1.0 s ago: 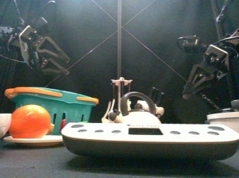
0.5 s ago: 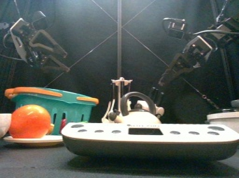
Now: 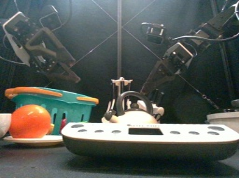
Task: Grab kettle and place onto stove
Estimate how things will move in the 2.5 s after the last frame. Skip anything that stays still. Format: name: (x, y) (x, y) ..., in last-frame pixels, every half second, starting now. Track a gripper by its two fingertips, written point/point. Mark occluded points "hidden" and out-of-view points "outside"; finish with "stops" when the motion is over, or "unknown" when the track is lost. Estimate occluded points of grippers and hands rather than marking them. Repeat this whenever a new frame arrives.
white kettle with dark handle: (134, 118) (134, 118) (135, 118) (137, 112) (140, 102) (142, 93)
left gripper: (74, 63)/(79, 80) (78, 72)/(82, 88) (78, 72)/(82, 88) (78, 72)/(82, 88) (72, 76)/(77, 91) (66, 80)/(69, 95)
right gripper: (143, 95)/(141, 93) (141, 91)/(139, 89) (140, 103)/(138, 101) (140, 98)/(138, 96) (142, 85)/(139, 83) (143, 71)/(141, 69)

